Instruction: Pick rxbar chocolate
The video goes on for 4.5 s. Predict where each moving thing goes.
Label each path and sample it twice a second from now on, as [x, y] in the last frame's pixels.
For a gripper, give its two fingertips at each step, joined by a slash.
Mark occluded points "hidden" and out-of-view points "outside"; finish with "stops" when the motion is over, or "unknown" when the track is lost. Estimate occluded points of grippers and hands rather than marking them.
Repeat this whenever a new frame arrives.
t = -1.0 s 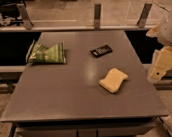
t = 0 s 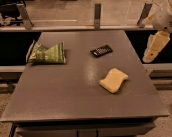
black rxbar chocolate bar: [101, 51] [101, 51] [101, 51] [101, 51] [101, 51] [101, 51] [101, 51] [101, 50] [100, 49] [99, 48]
robot gripper: [146, 61]/[143, 23] [135, 55]/[131, 22] [123, 49]/[119, 22] [114, 50]/[109, 22] [111, 55]/[102, 31] [111, 59]/[101, 38] [110, 60]/[101, 41] [108, 56]/[101, 43] [106, 52]/[102, 44] [105, 51]/[101, 43]

